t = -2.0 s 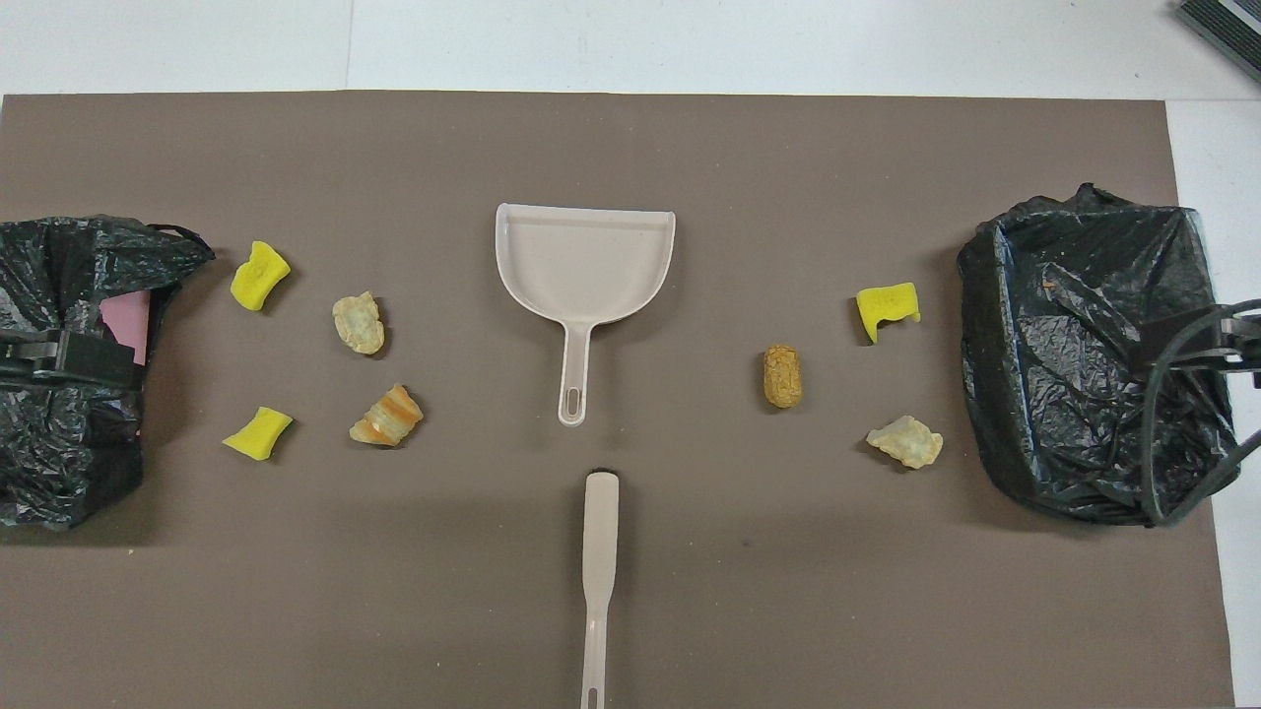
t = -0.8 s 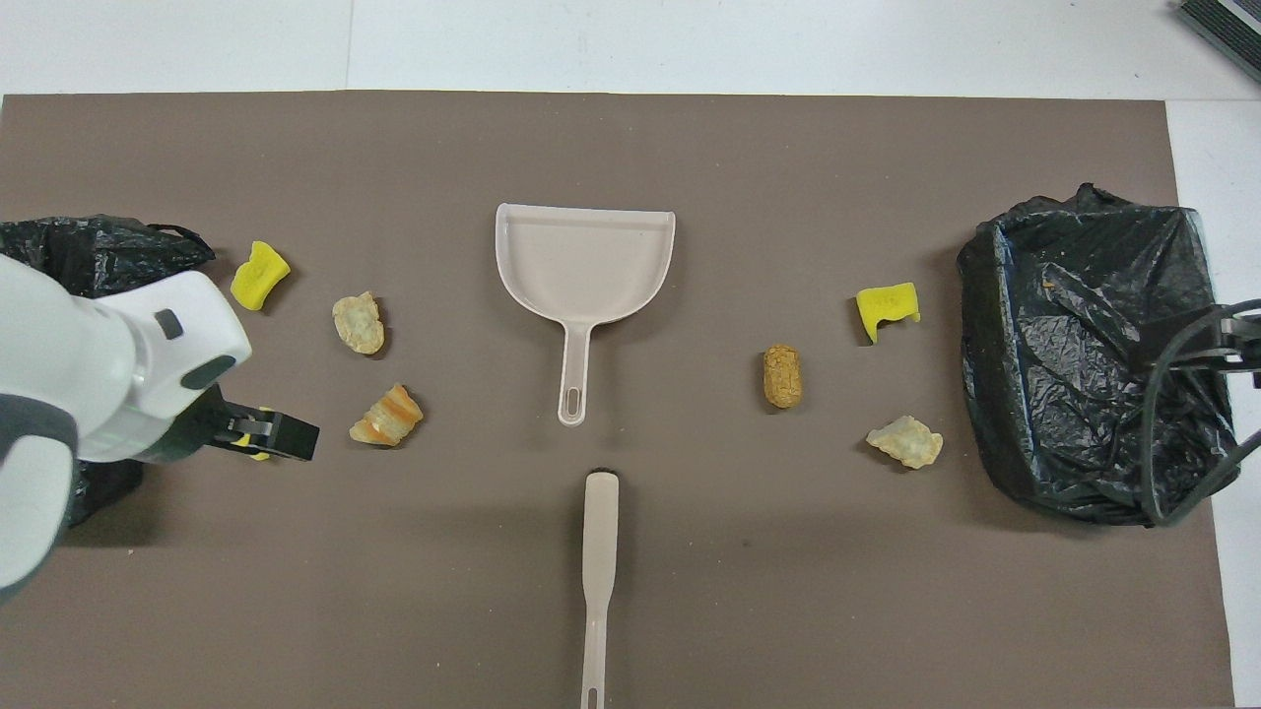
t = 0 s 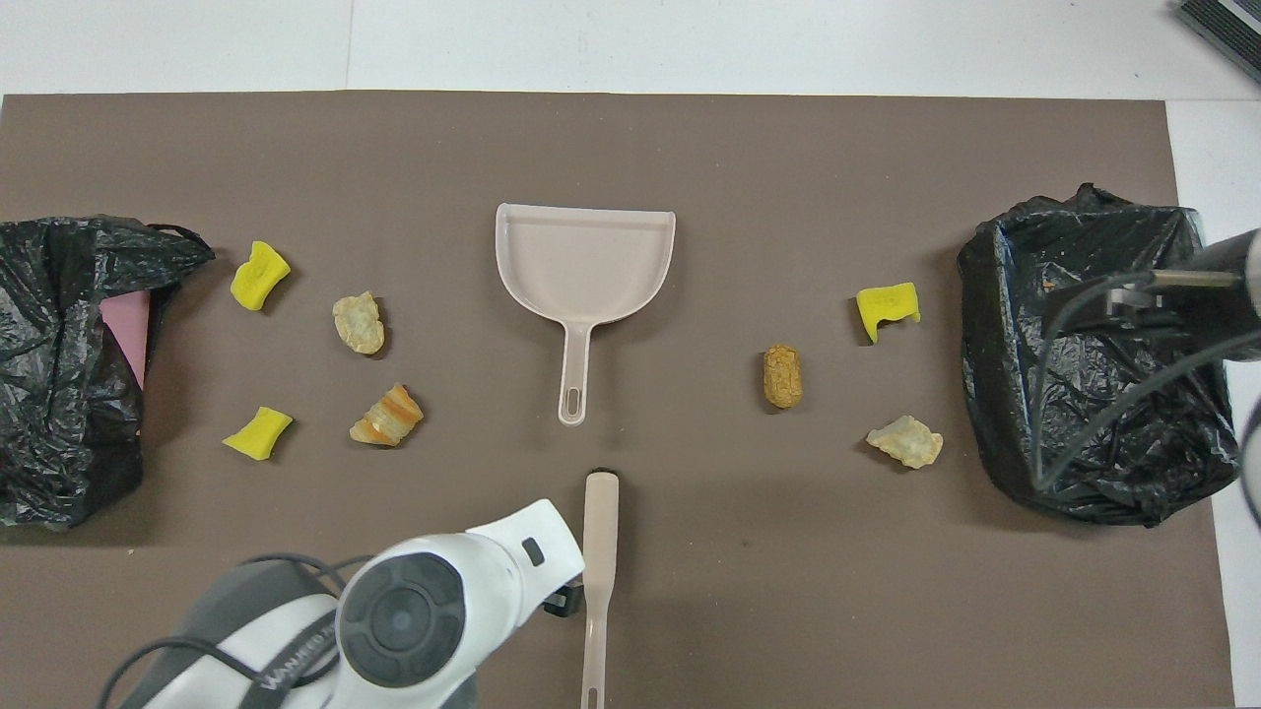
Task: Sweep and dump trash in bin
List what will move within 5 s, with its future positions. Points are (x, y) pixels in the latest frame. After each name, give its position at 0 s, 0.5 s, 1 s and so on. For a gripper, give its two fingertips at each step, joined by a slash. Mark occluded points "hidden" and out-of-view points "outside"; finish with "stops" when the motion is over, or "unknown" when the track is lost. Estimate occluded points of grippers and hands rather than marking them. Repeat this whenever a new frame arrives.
beige dustpan: (583, 278) (583, 278) (583, 278) (583, 278) (583, 278) (583, 278) (585, 278) (585, 274) (578, 261) (595, 256) (640, 306)
beige hand brush: (599, 587) (599, 587) (596, 586) (533, 557) (409, 530) (296, 534) (263, 534) (295, 496) (311, 445) (249, 384) (202, 343)
small yellow sponge piece: (258, 431) (258, 431) (258, 431) (258, 431) (258, 431) (258, 431) (276, 417) (319, 381) (337, 358) (331, 366) (331, 366)
orange-striped bread piece: (388, 416) (388, 416) (388, 416) (388, 416) (388, 416) (388, 416) (388, 416) (393, 413) (408, 407) stops
robot's left gripper: (555, 583)/(477, 562) (634, 634)/(562, 615) (613, 633)/(581, 627) (559, 597)/(538, 597) (427, 557)/(404, 562) (310, 565)/(287, 577) (288, 564)/(267, 575) (341, 535)/(320, 540) (363, 487)/(341, 491) (268, 428)/(246, 432) (214, 383)/(193, 385)
robot's right gripper: (1153, 336)/(1043, 326) (936, 324)/(839, 308) (792, 341)/(706, 326) (702, 348)/(623, 337) (657, 339)/(581, 329) (611, 353)/(536, 345) (614, 374)/(550, 368) (596, 377)/(572, 376) (604, 362)/(579, 365) (689, 337)/(667, 352) (752, 336)/(741, 359)

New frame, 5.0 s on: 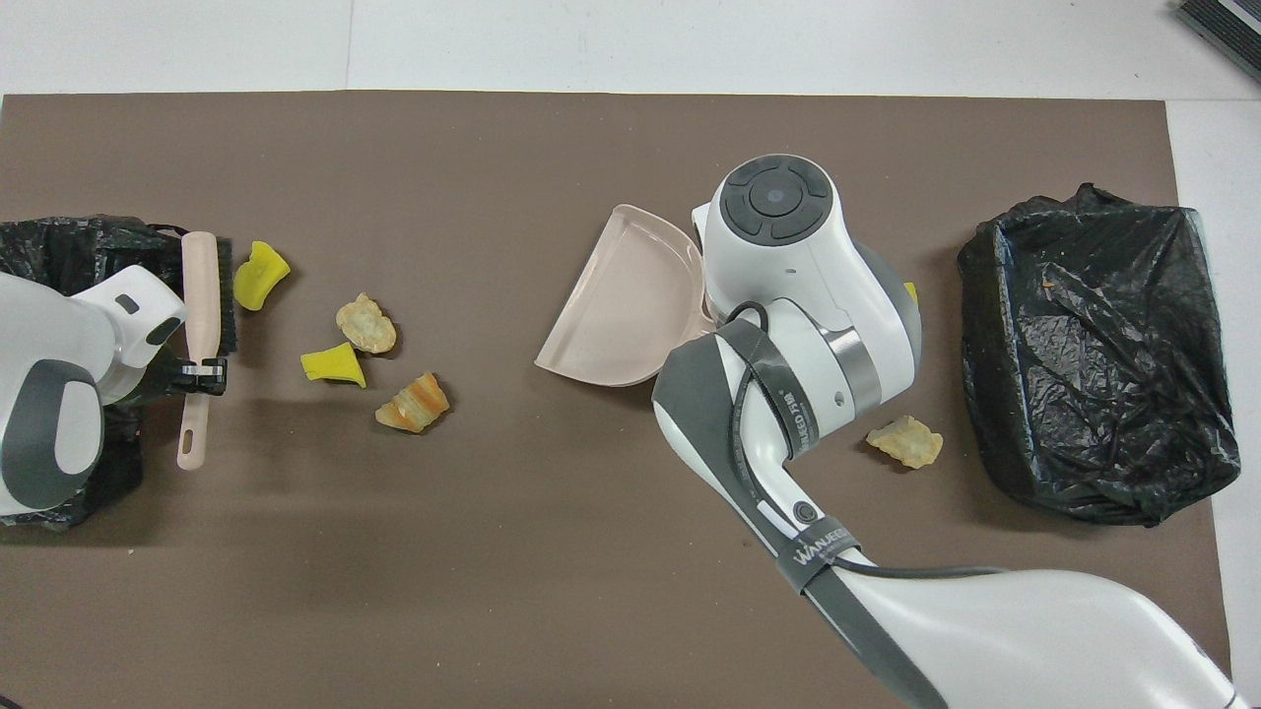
beige dustpan: (640, 307) (660, 348) (668, 382) (671, 389) (673, 388) (675, 384) (676, 382) stops
beige hand brush: (201, 343) (271, 364) (352, 406) (470, 435) (550, 459) (565, 480) (551, 537) (549, 558) (596, 510) (638, 471) (567, 471)
yellow sponge piece: (258, 274) (312, 287) (377, 319) (494, 347) (588, 363) (626, 360) (640, 357) (643, 355) (648, 345) (656, 329) (656, 327)
small yellow sponge piece: (331, 366) (331, 366) (401, 381) (520, 399) (616, 421) (647, 424) (658, 424) (660, 422) (694, 417) (711, 396) (711, 396)
pale rounded food scrap: (366, 323) (366, 323) (415, 338) (532, 357) (627, 373) (667, 377) (682, 378) (684, 376) (695, 366) (703, 355) (703, 354)
orange-striped bread piece: (414, 404) (414, 404) (439, 415) (515, 451) (571, 473) hidden (562, 479) (567, 473) (628, 435) (668, 396) (662, 396)
robot's left gripper: (215, 383)/(193, 385) (278, 405)/(257, 404) (365, 446)/(345, 448) (474, 468)/(454, 470) (602, 494)/(583, 494) (615, 498)/(595, 501) (577, 555)/(558, 567) (577, 601)/(560, 614) (604, 529)/(586, 536) (662, 503)/(643, 507) (592, 499)/(572, 505)
robot's right gripper: (753, 336)/(742, 359) (775, 342)/(771, 367) (788, 360)/(789, 385) (791, 365)/(792, 390) (791, 363)/(792, 388) (796, 359)/(798, 384) stops

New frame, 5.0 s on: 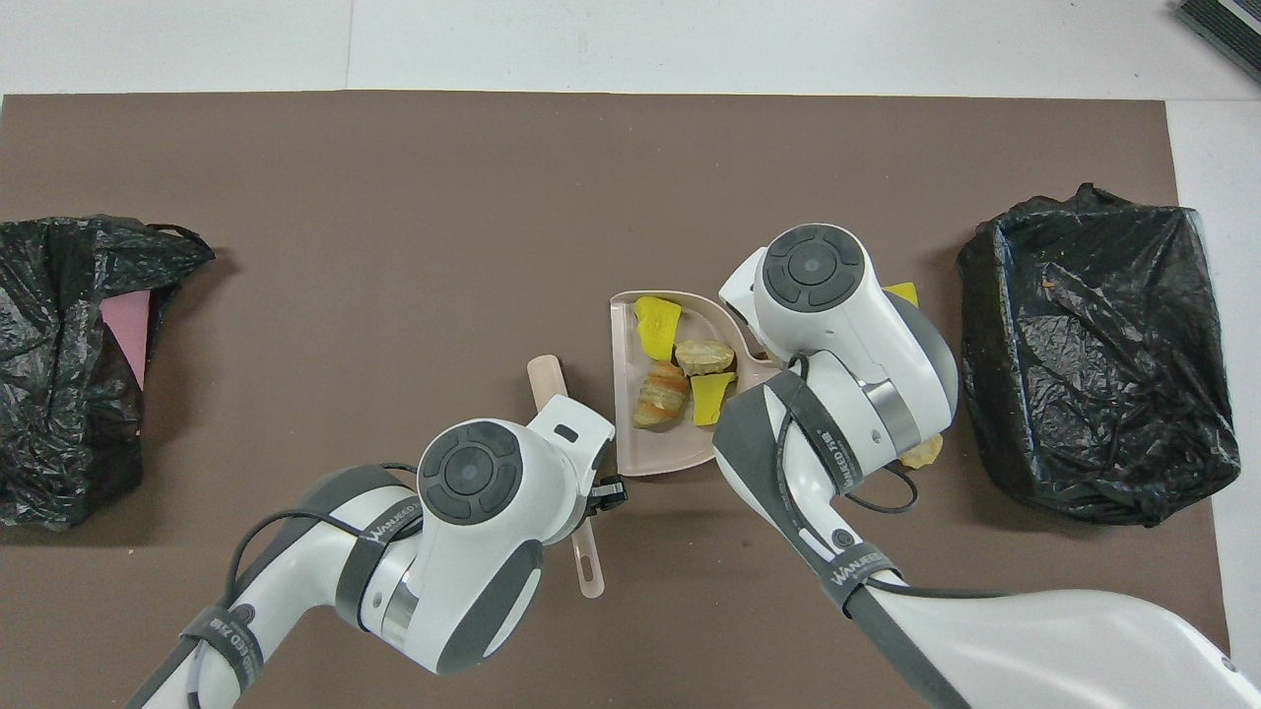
beige dustpan: (684, 378) (722, 347) (870, 303) (1021, 315) (1144, 346) (1180, 356) (1193, 358) (1218, 344) (1237, 329) (1233, 319) (1157, 299)
beige hand brush: (565, 471) (583, 587) (578, 602) stops
yellow sponge piece: (656, 327) (697, 290) (836, 239) (976, 253) (1091, 289) (1107, 307) (1051, 318) stops
small yellow sponge piece: (711, 396) (748, 367) (889, 330) (1035, 345) (1166, 373) (1189, 386) (1146, 409) (1116, 405) (1143, 427) stops
pale rounded food scrap: (703, 354) (744, 324) (888, 280) (1034, 291) (1162, 318) (1174, 335) (1088, 364) (1080, 353) stops
orange-striped bread piece: (662, 396) (697, 361) (831, 320) (975, 340) (1101, 374) (1121, 393) (1052, 412) stops
robot's left gripper: (592, 501)/(572, 506) (602, 630)/(581, 634) (598, 647)/(572, 652) (592, 548)/(517, 567) (497, 421)/(417, 434) (354, 368)/(267, 371) (246, 350)/(151, 351) (221, 335)/(121, 336) (222, 333)/(120, 333) (186, 342)/(81, 341) (160, 344)/(48, 339)
robot's right gripper: (805, 357)/(807, 381) (850, 332)/(850, 357) (1005, 291)/(1003, 320) (1190, 301)/(1190, 331) outside outside outside outside outside outside outside

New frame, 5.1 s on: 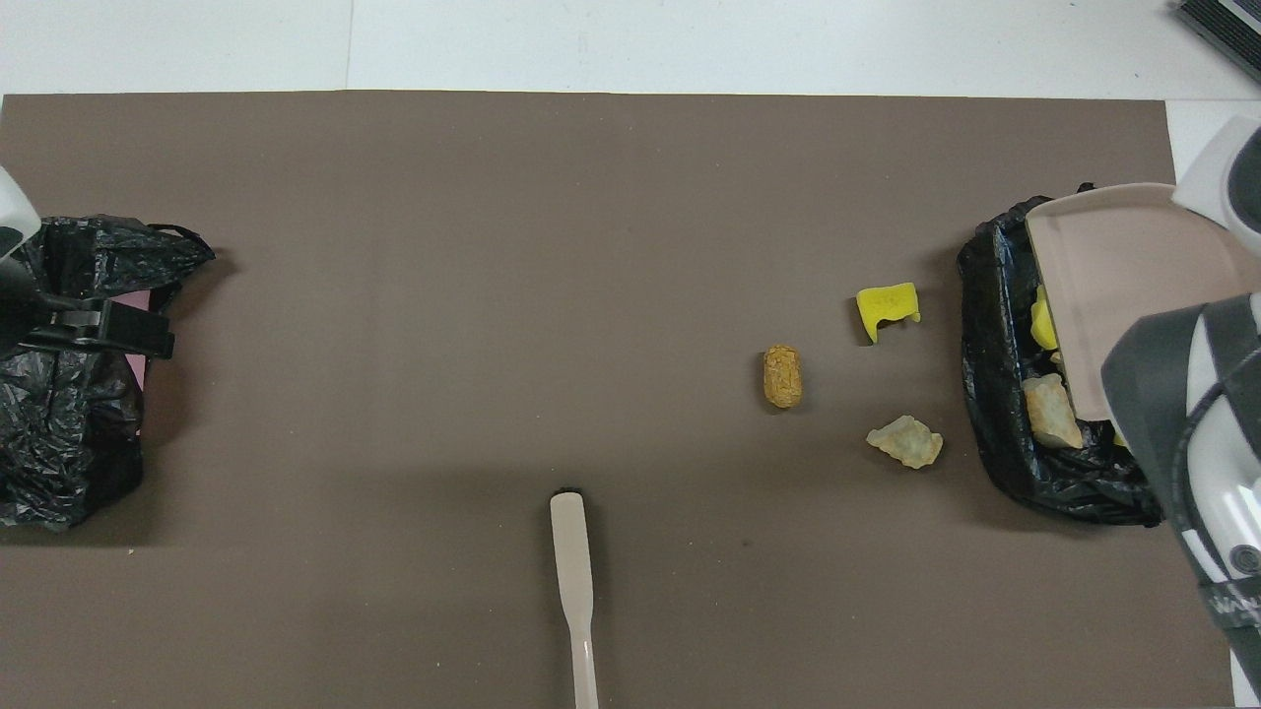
beige dustpan: (1145, 295) (1003, 243) (860, 206) (730, 205) (640, 231) (588, 252) (569, 272) stops
robot's left gripper: (159, 343)/(47, 339) (155, 343)/(43, 338) (155, 343)/(42, 338) (155, 343)/(42, 338) (154, 343)/(41, 338) (162, 343)/(50, 337) (168, 344)/(55, 336) (179, 344)/(68, 336) (207, 331)/(101, 323) (299, 304)/(204, 290) (461, 301)/(375, 294)
robot's right gripper: outside (1185, 243)/(1177, 278) (992, 289)/(967, 313) (800, 321)/(771, 329) (664, 330)/(637, 331) (588, 352)/(563, 351) (575, 368)/(550, 366) (591, 371)/(543, 370) (597, 433)/(532, 437) (610, 599)/(546, 610) (615, 676)/(555, 690)

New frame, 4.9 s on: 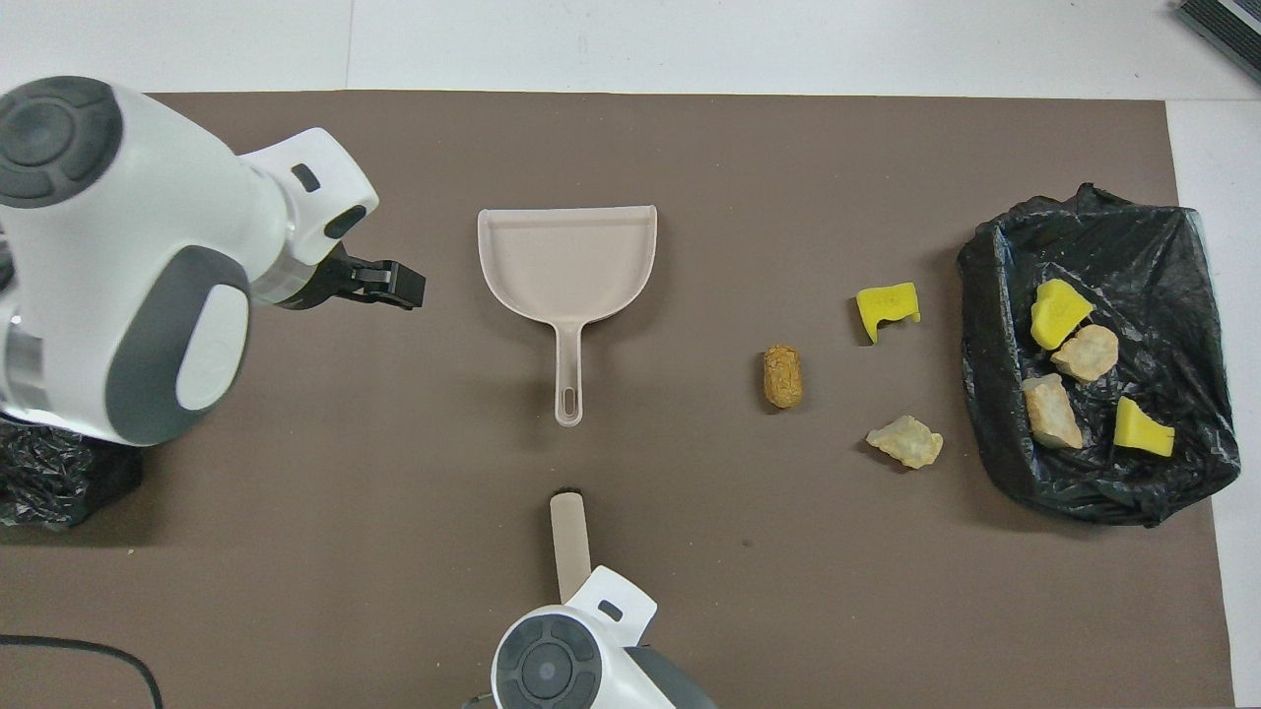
beige dustpan: (567, 278) (567, 278) (567, 278) (569, 274) (578, 285) (585, 303) (613, 363) (641, 400) (661, 407) (669, 403) (663, 390)
beige hand brush: (577, 605) (577, 605) (587, 610) (666, 627) (806, 596) (928, 557) (928, 510) (871, 469) (786, 472) (766, 447) (821, 390)
brown nugget: (782, 376) (782, 376) (782, 376) (782, 376) (782, 376) (782, 376) (782, 376) (782, 376) (748, 362) (728, 328) (712, 313)
pale jagged food scrap: (906, 441) (906, 441) (906, 441) (906, 441) (906, 441) (906, 441) (884, 432) (835, 422) (755, 428) (725, 423) (716, 410)
robot's left gripper: (412, 296)/(323, 287) (565, 335)/(488, 331) (599, 374)/(529, 371) (573, 358)/(549, 357) (549, 346)/(525, 340) (523, 371)/(505, 354) (518, 414)/(508, 391) (546, 443)/(539, 419) (575, 451)/(569, 427) (581, 443)/(575, 419) (567, 430)/(560, 407)
robot's right gripper: (620, 666)/(558, 680) (608, 681)/(563, 690) (596, 690)/(575, 690) outside (845, 688)/(821, 680) (951, 635)/(927, 629) (940, 589)/(917, 586) (881, 532)/(860, 530) (793, 544)/(773, 543) (784, 527)/(762, 529) (856, 453)/(834, 461)

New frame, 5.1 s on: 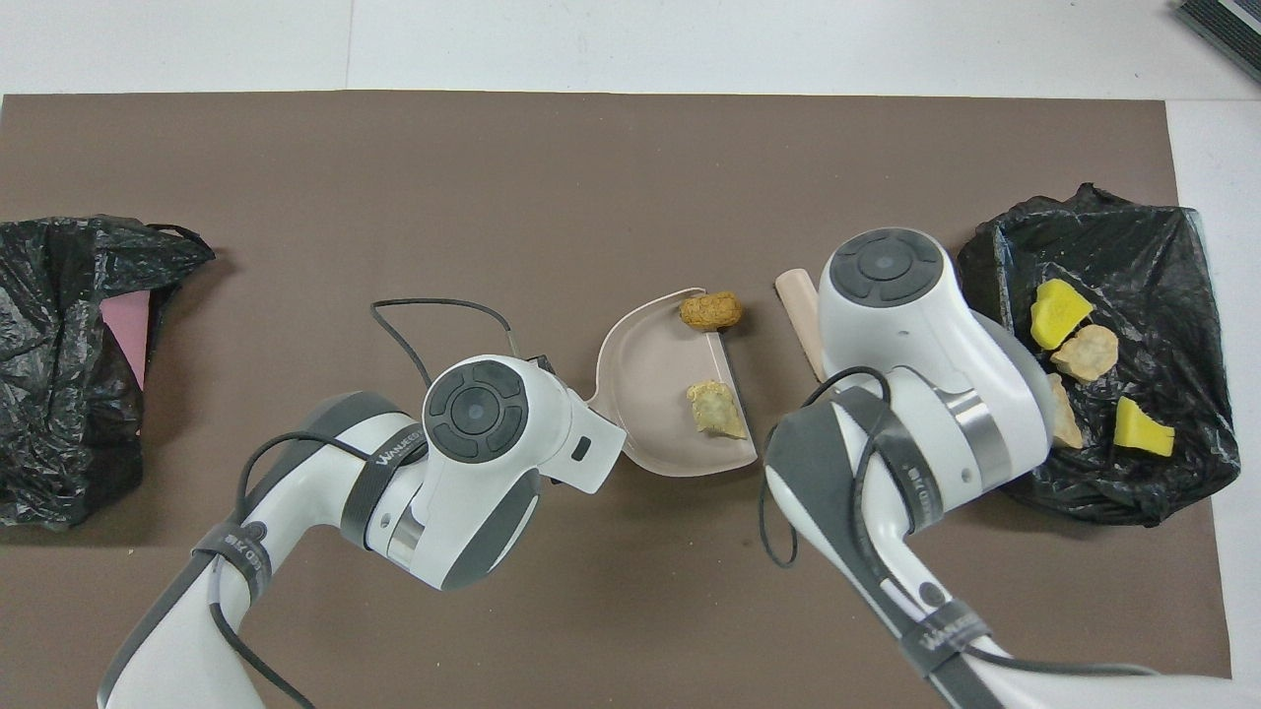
beige dustpan: (662, 388) (656, 382) (654, 401) (660, 413) (664, 408) (654, 395) (618, 357) (548, 314) (467, 272) (314, 276) (135, 326)
beige hand brush: (832, 380) (944, 332) (930, 335) (849, 372) (740, 407) (749, 424) (760, 438) (762, 451) (760, 467) (749, 473) (747, 469)
brown nugget: (709, 311) (702, 303) (701, 326) (701, 333) (642, 362) (634, 352) (592, 317) (522, 271) (441, 225) (292, 226) (123, 275)
notched yellow sponge piece: hidden (887, 307) (887, 307) (808, 332) (686, 370) (681, 364) (640, 331) (571, 286) (492, 242) (343, 246) (173, 298)
pale jagged food scrap: (715, 408) (709, 402) (706, 425) (711, 433) (711, 422) (705, 420) (664, 390) (597, 352) (518, 315) (365, 321) (188, 373)
robot's left gripper: (566, 429)/(559, 406) (559, 425)/(552, 401) (555, 440)/(549, 416) (564, 457)/(557, 433) (569, 453)/(562, 429) (568, 437)/(563, 413) (514, 394)/(509, 371) (459, 352)/(453, 327) (332, 316)/(326, 287) (158, 316)/(155, 288) outside
robot's right gripper: (879, 443)/(858, 451) (982, 398)/(959, 403) (969, 389)/(947, 392) (895, 424)/(875, 429) (795, 469)/(776, 478) (809, 491)/(789, 500) (814, 513)/(792, 521) (812, 531)/(790, 540) (813, 547)/(790, 556) (799, 555)/(776, 564) (796, 550)/(773, 559)

